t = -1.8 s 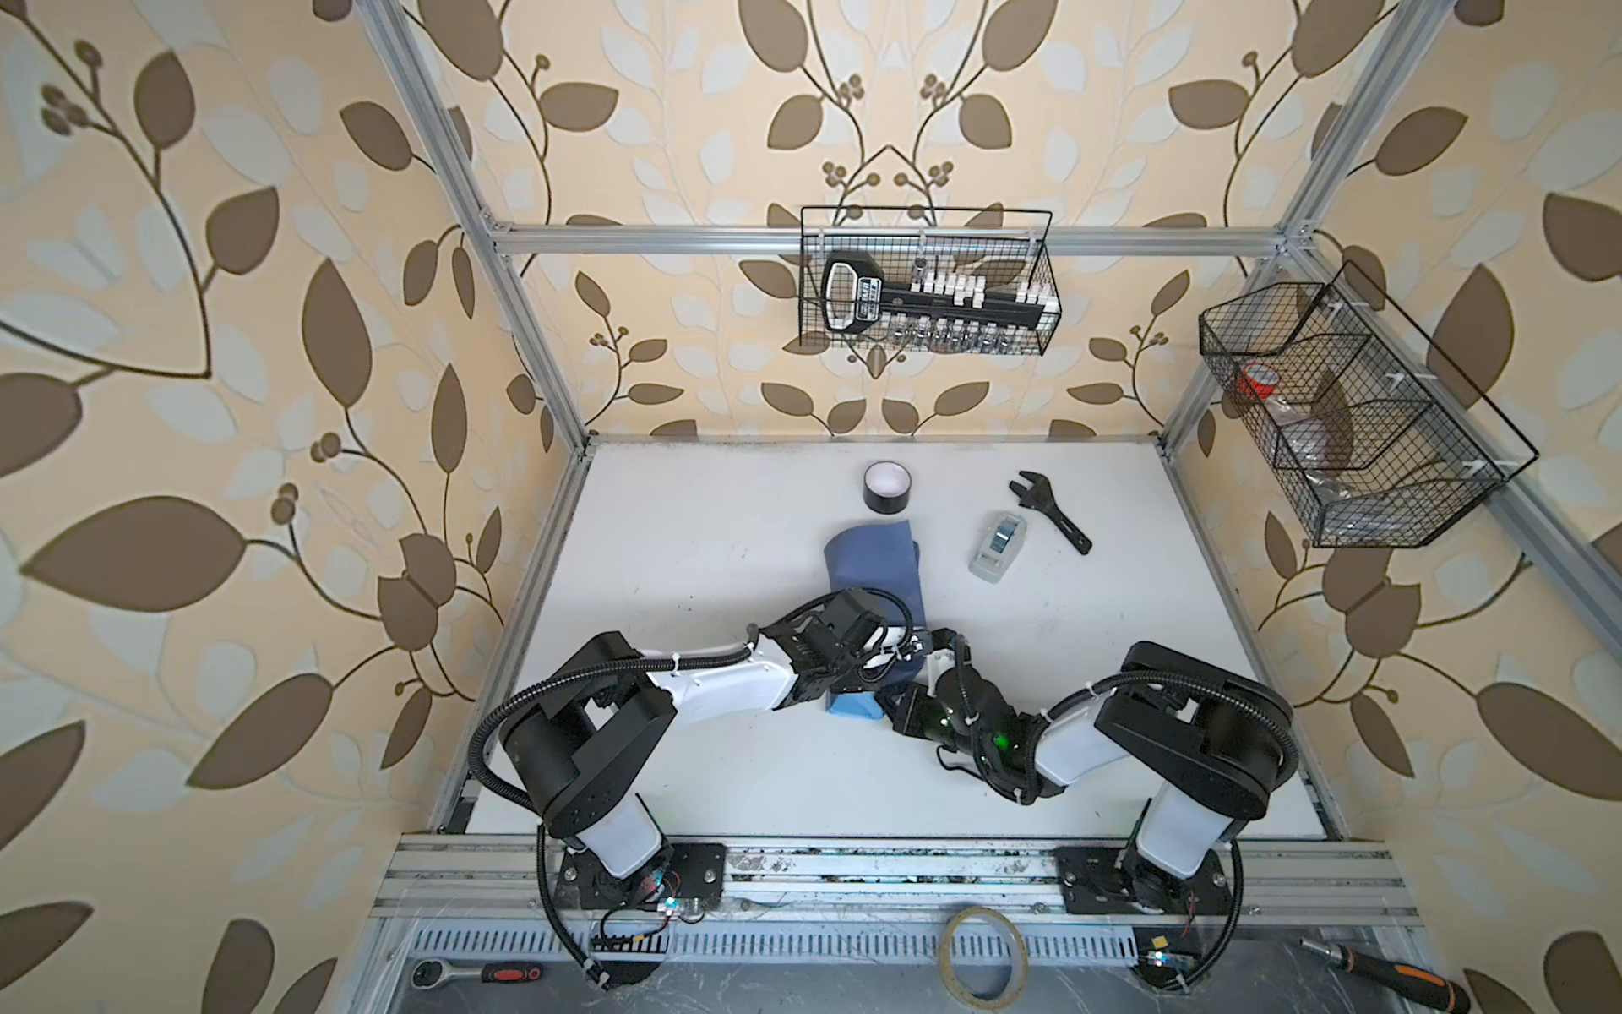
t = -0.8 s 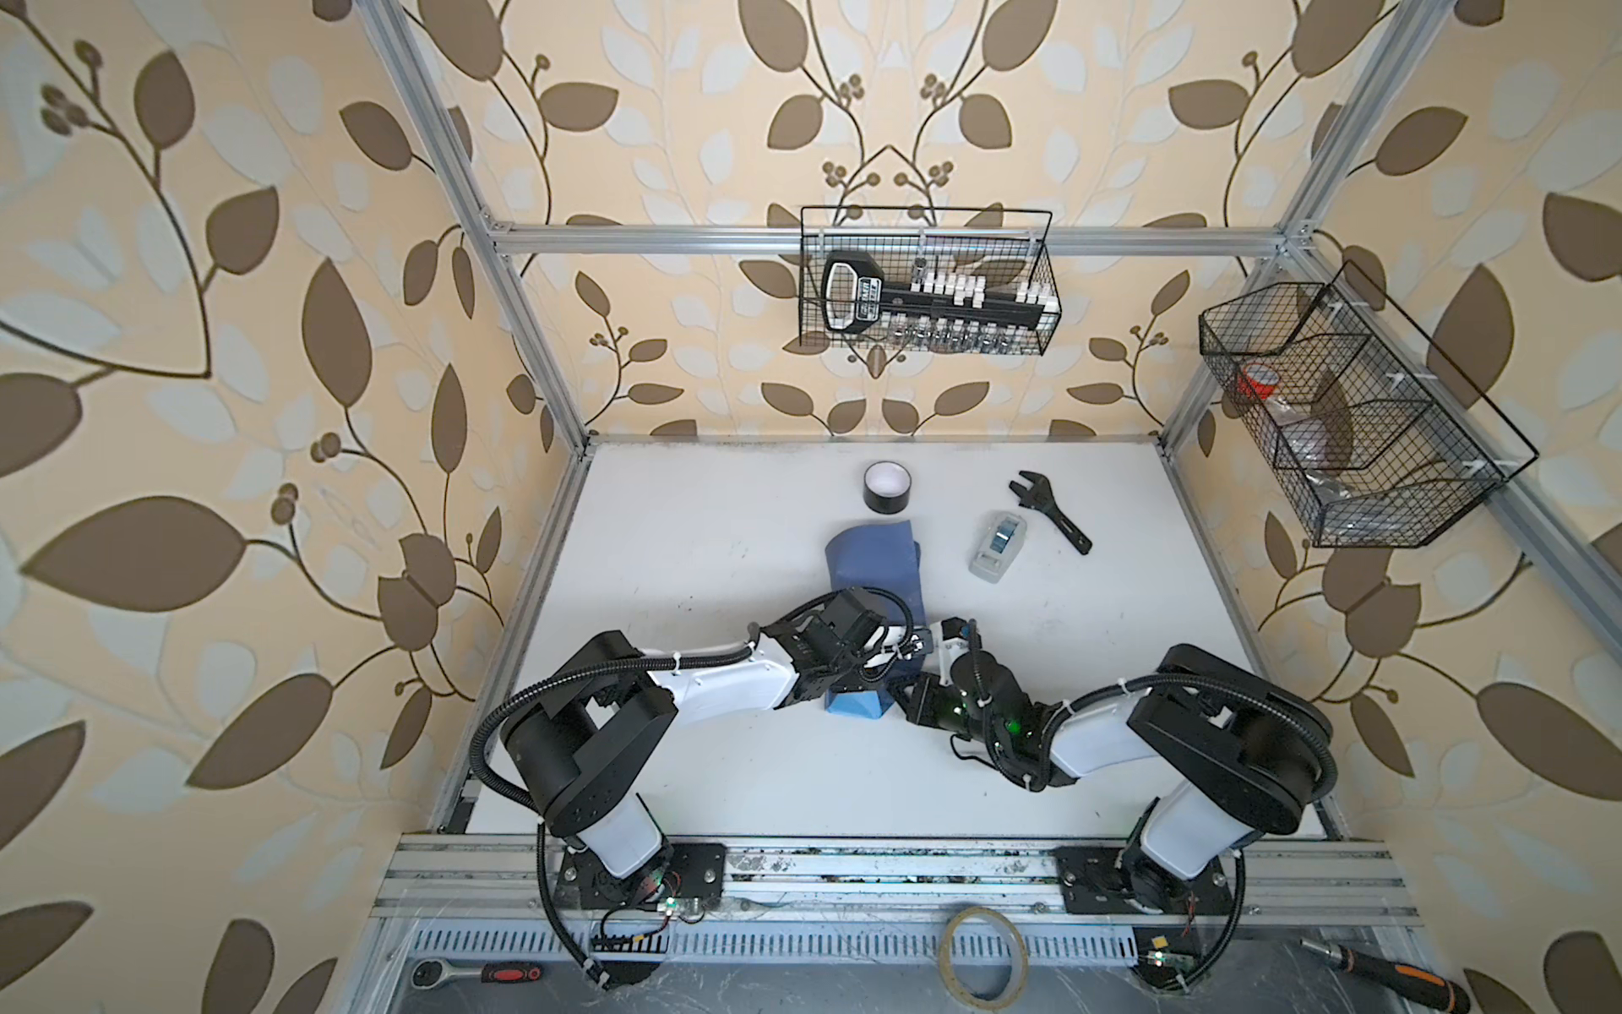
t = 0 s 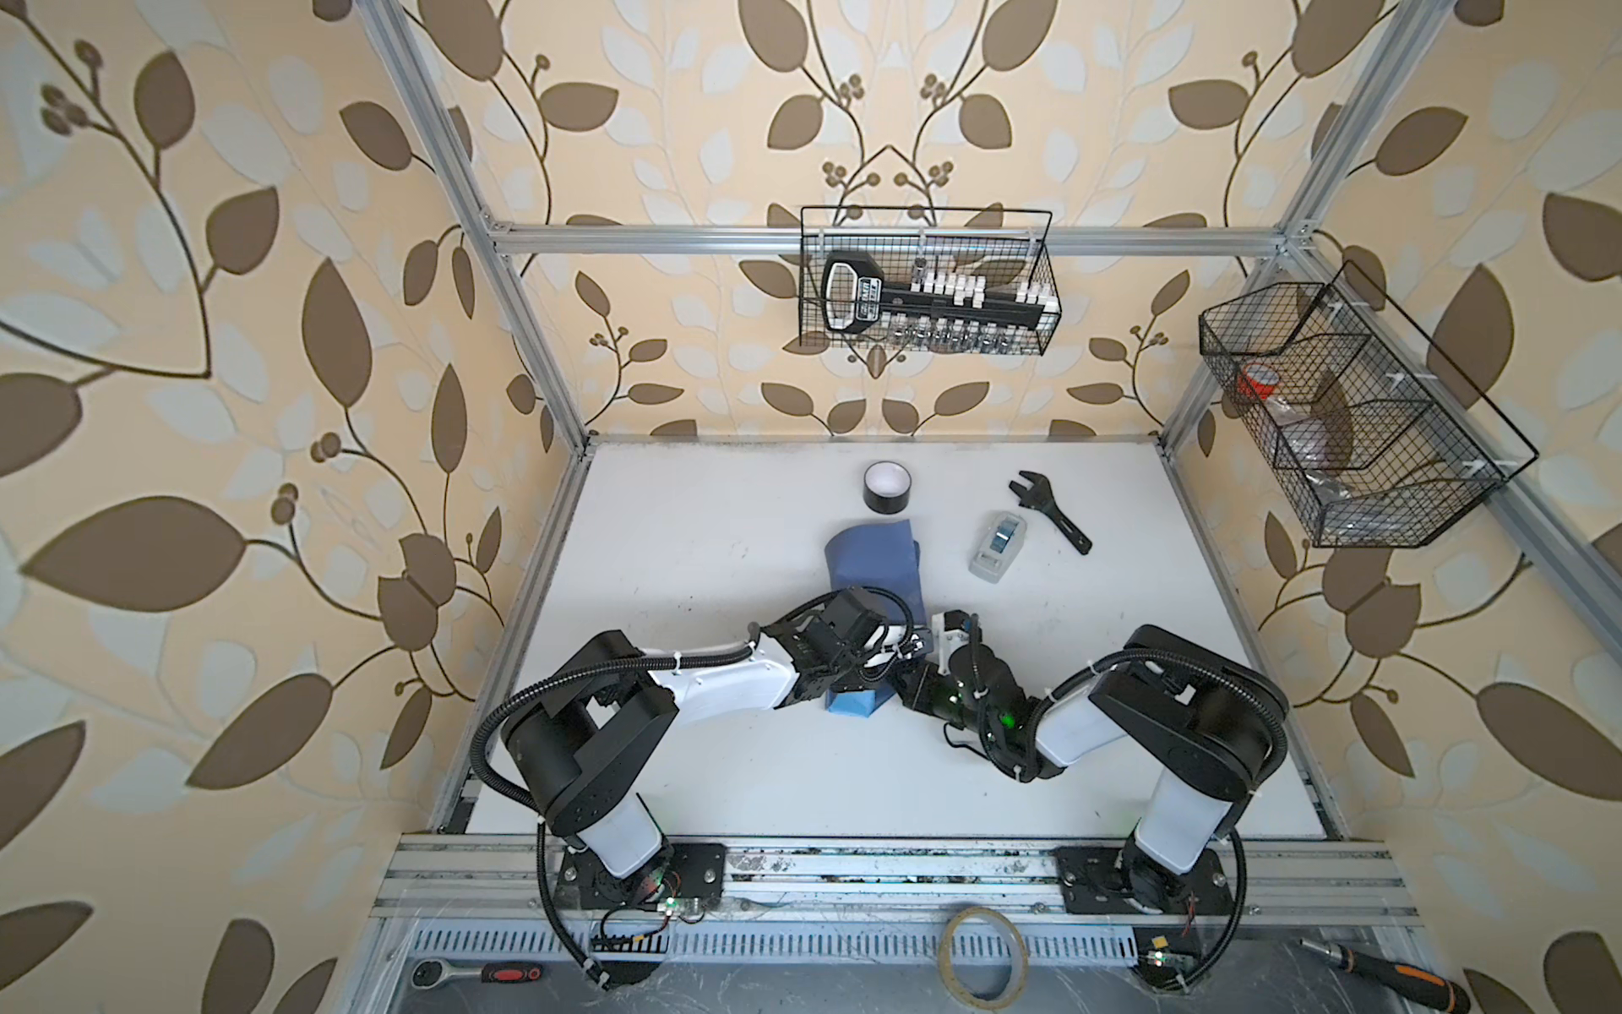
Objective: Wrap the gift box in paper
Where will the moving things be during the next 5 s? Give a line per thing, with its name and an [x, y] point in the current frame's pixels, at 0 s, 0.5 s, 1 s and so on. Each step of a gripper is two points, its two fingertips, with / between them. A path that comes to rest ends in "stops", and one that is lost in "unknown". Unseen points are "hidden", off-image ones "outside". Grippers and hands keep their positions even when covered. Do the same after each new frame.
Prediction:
left gripper: [892, 624]/[900, 636] [893, 624]/[901, 637] [894, 624]/[902, 639] [858, 642]/[862, 660] [813, 666]/[812, 687] [820, 675]/[817, 696] [843, 684]/[839, 703] [854, 682]/[849, 700] [860, 677]/[856, 695] stops
right gripper: [884, 679]/[892, 669] [916, 672]/[922, 663] [947, 666]/[952, 658] [931, 643]/[936, 635] [904, 616]/[909, 608] [895, 612]/[900, 605] stops

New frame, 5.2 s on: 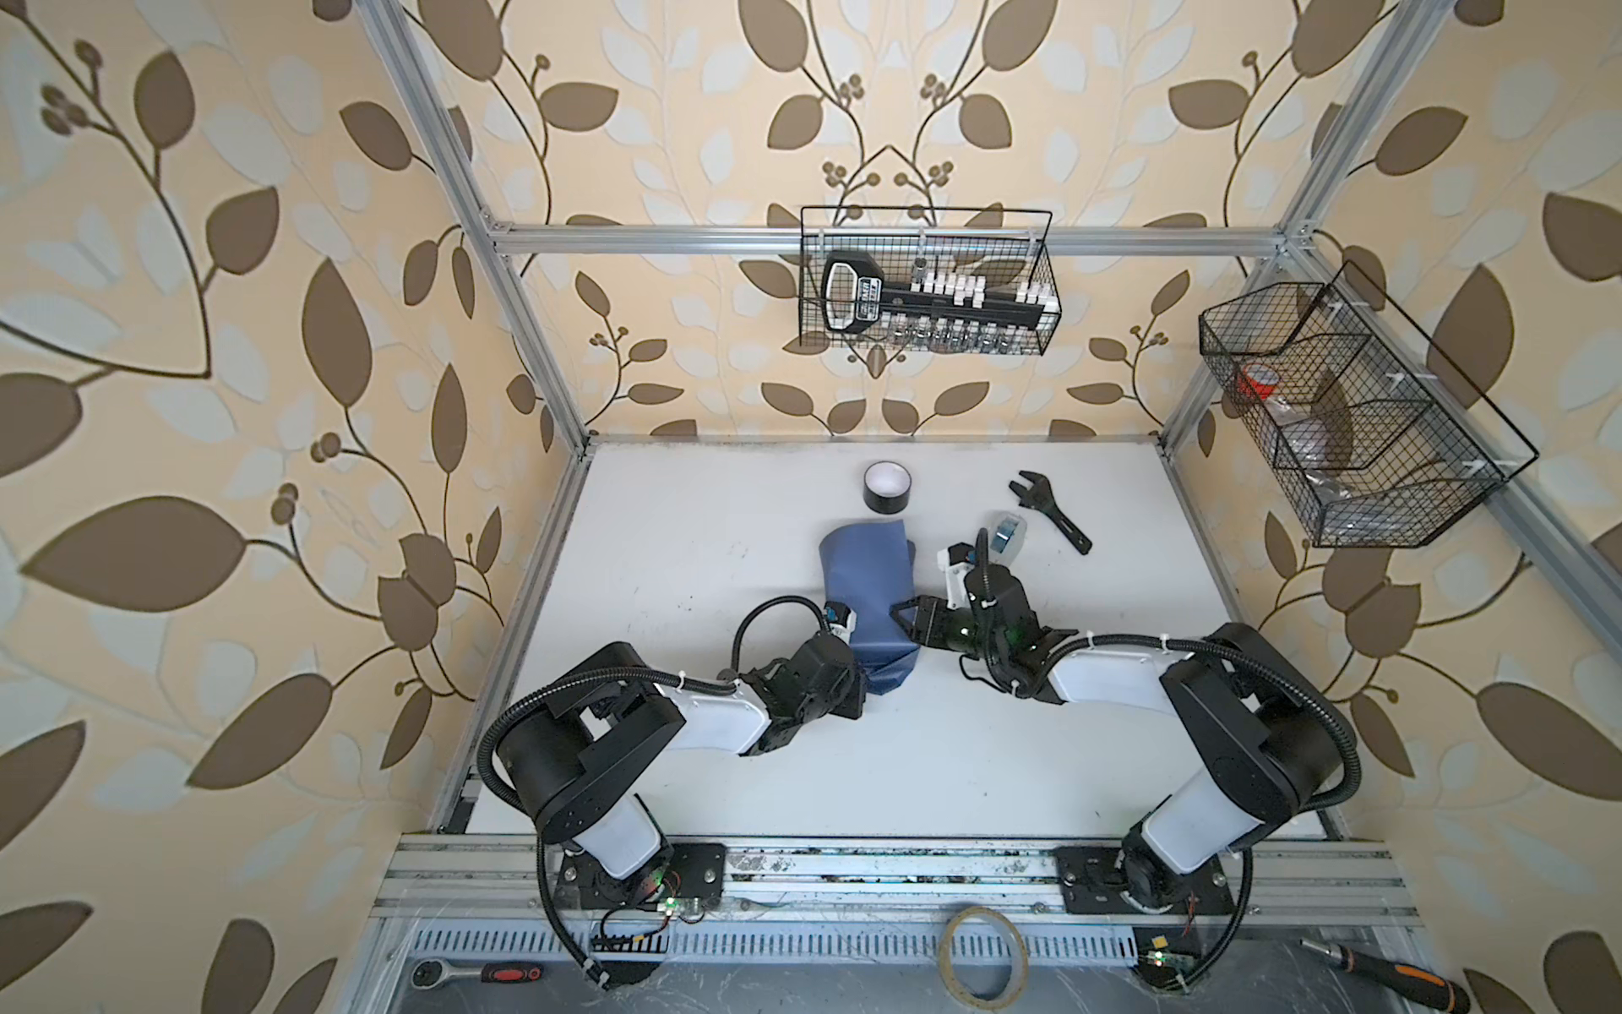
left gripper: [867, 679]/[867, 697] [867, 682]/[867, 699] [867, 689]/[867, 707] [871, 697]/[874, 712] [877, 702]/[879, 717] [863, 695]/[865, 710] [881, 692]/[886, 705] [901, 683]/[908, 698] [906, 680]/[913, 695] stops
right gripper: [890, 613]/[895, 606] [890, 613]/[895, 606] [890, 613]/[895, 606] [887, 613]/[892, 606] [885, 613]/[890, 606] [884, 613]/[890, 606] [913, 592]/[918, 585] [969, 607]/[974, 600] [973, 613]/[978, 606] [965, 617]/[970, 609] [951, 618]/[956, 610]

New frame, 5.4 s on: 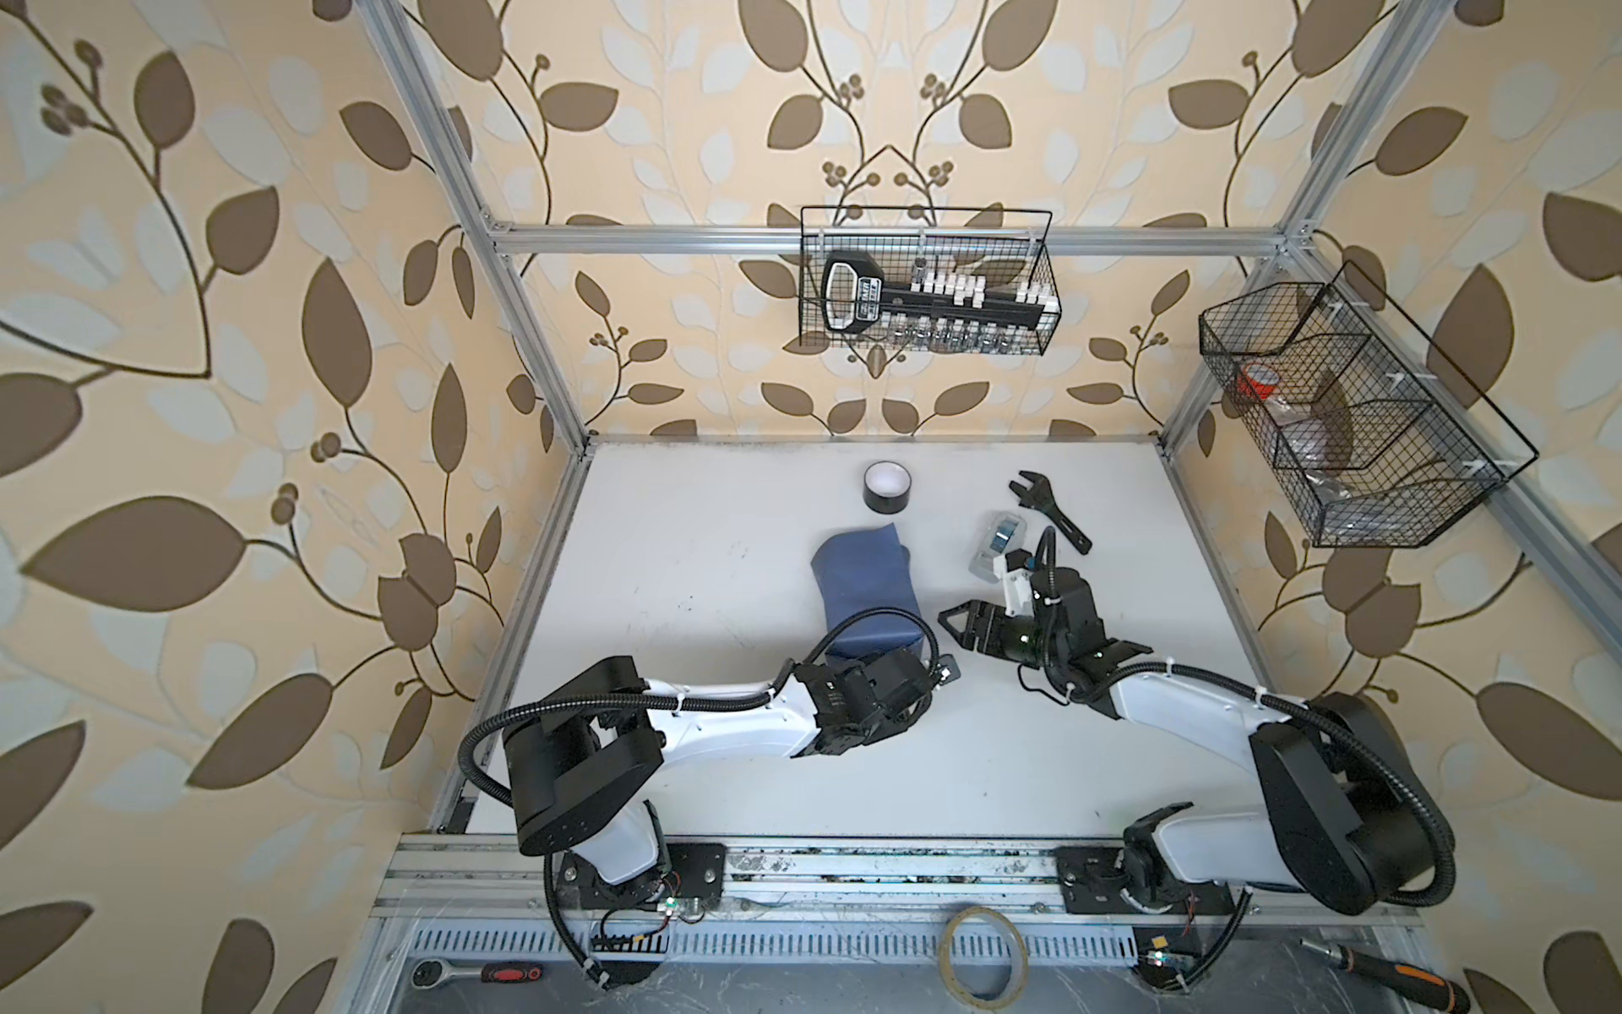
right gripper: [938, 619]/[943, 611] [901, 611]/[906, 603] [905, 632]/[910, 622] [909, 638]/[914, 628] [928, 661]/[933, 651] [948, 684]/[953, 674] [924, 713]/[931, 705] [911, 709]/[919, 701] [910, 705]/[917, 697] stops

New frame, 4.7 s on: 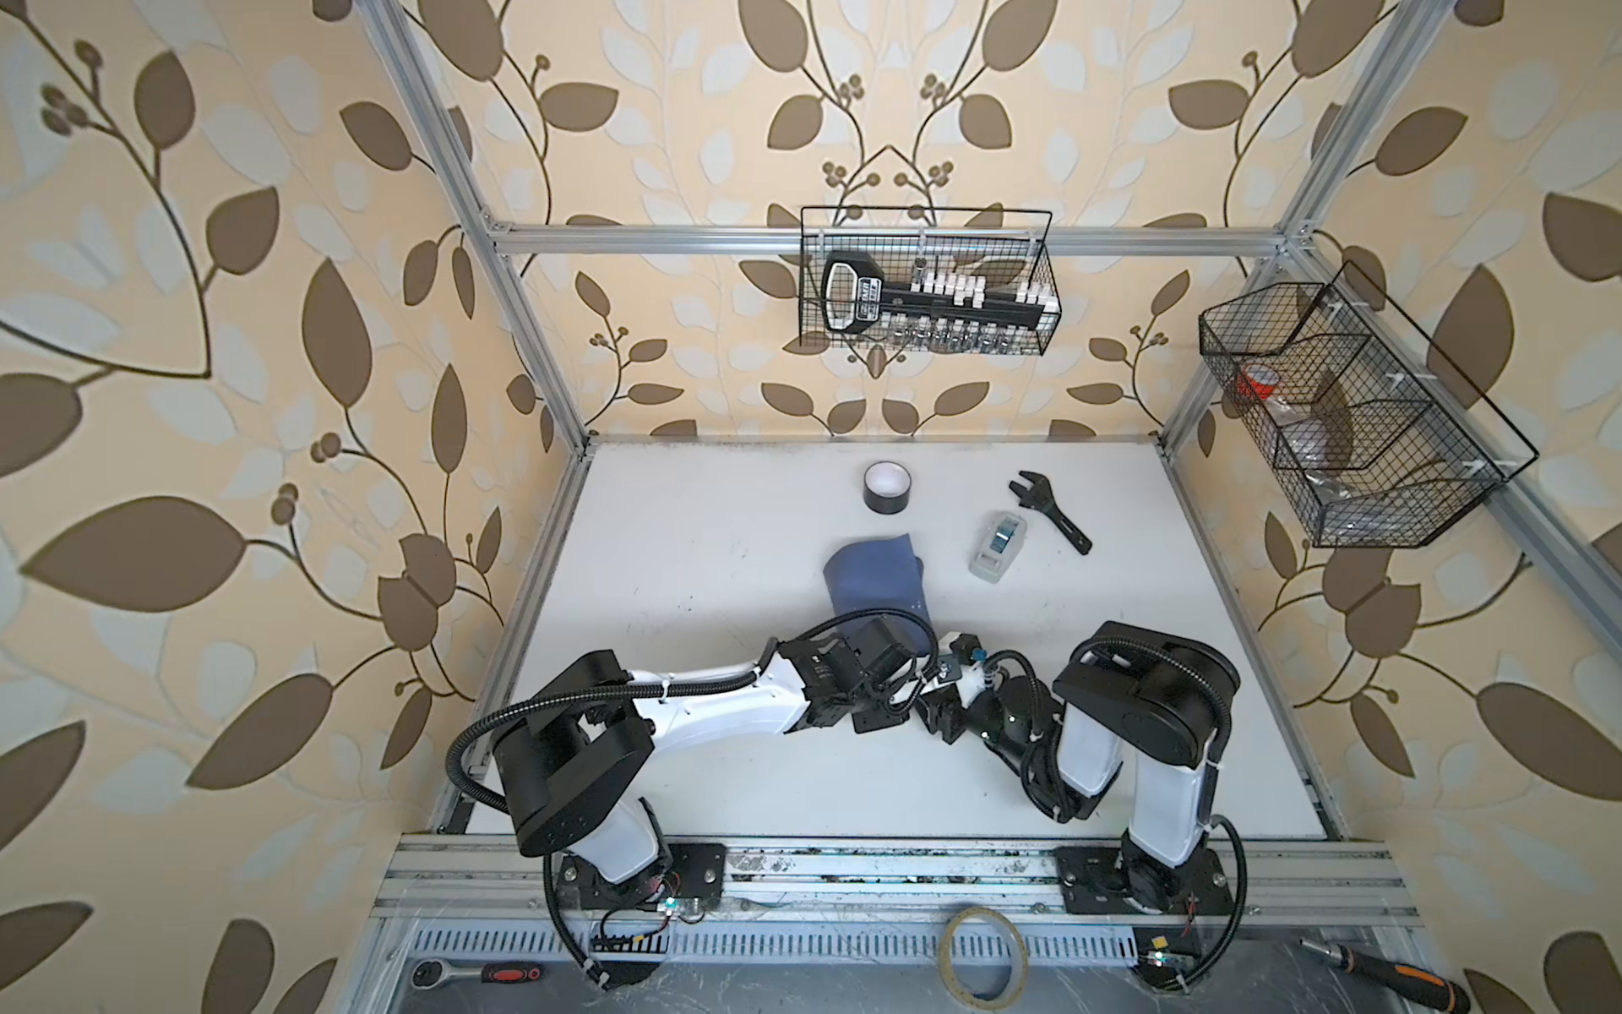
left gripper: [902, 664]/[910, 679] [897, 665]/[905, 681] [892, 667]/[900, 682] [879, 670]/[887, 686] [869, 671]/[877, 689] [870, 667]/[878, 685] [871, 660]/[878, 678] [869, 652]/[877, 670] stops
right gripper: [910, 697]/[917, 687] [907, 695]/[916, 684] [905, 692]/[915, 682] [905, 691]/[918, 679] [905, 690]/[920, 677] [905, 689]/[922, 673] [905, 684]/[927, 662] [908, 668]/[938, 644] [912, 648]/[943, 626] [910, 639]/[926, 619] [908, 630]/[908, 612]

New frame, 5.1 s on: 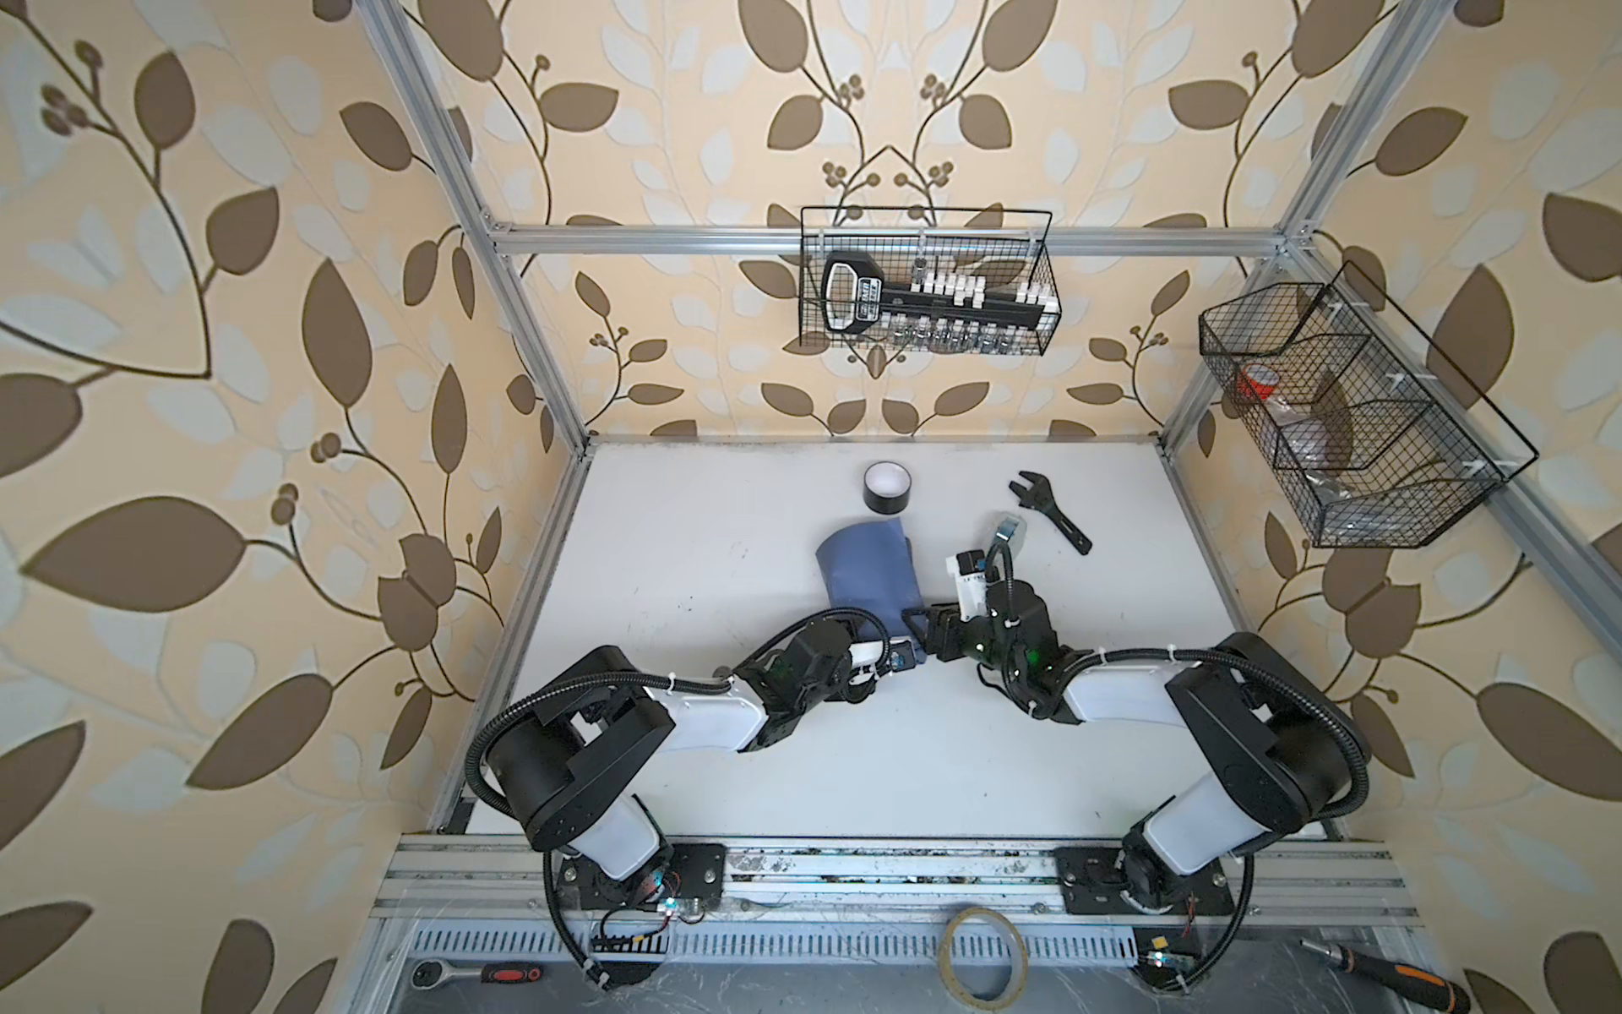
gift box in blue wrapping paper: [877, 591] [877, 591] [889, 591] [903, 591] stops
left gripper: [877, 644]/[884, 662] [877, 644]/[884, 662] [889, 645]/[896, 662] [903, 646]/[911, 664] [911, 648]/[918, 666] [907, 651]/[915, 669] stops
right gripper: [907, 629]/[905, 611] [903, 633]/[898, 615] [917, 635]/[912, 617] [935, 636]/[929, 618] [944, 633]/[937, 614] [941, 626]/[930, 606] [942, 624]/[932, 604] [944, 626]/[935, 606] [964, 624]/[954, 600] [992, 594]/[985, 569] [993, 548]/[1001, 538]

